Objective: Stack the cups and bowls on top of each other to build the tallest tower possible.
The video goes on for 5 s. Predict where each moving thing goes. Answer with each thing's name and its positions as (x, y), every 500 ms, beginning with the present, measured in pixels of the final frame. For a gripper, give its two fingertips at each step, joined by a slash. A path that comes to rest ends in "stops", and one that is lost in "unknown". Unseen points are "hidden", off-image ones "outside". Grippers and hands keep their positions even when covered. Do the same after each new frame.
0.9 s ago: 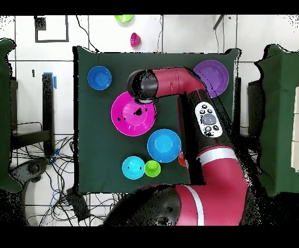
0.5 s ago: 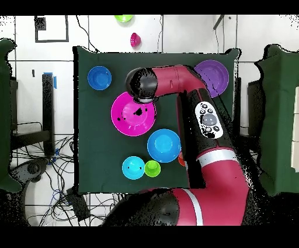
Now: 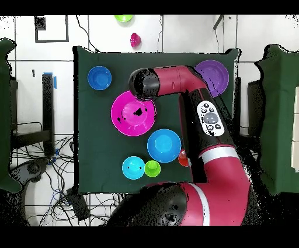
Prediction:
large magenta bowl: (133, 113) (133, 113) (131, 119) (129, 123) stops
gripper: (141, 81)/(150, 80) (142, 83)/(151, 81) (135, 92)/(143, 88) (123, 100)/(128, 93) (114, 92)/(120, 86) (114, 92)/(121, 87) (112, 94)/(120, 89) (119, 86)/(126, 79) (132, 82)/(139, 76) (136, 102)/(145, 97) (134, 101)/(145, 96)

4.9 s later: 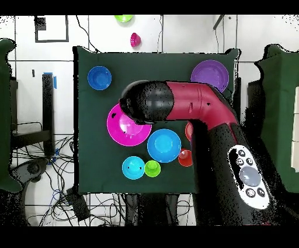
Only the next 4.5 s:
gripper: (134, 103)/(144, 98) (145, 85)/(155, 83) (145, 95)/(153, 93) (139, 92)/(148, 88) (141, 84)/(149, 79) (140, 82)/(149, 77) (140, 84)/(149, 80) (131, 81)/(140, 78) (137, 76)/(145, 74) (143, 73)/(152, 72)

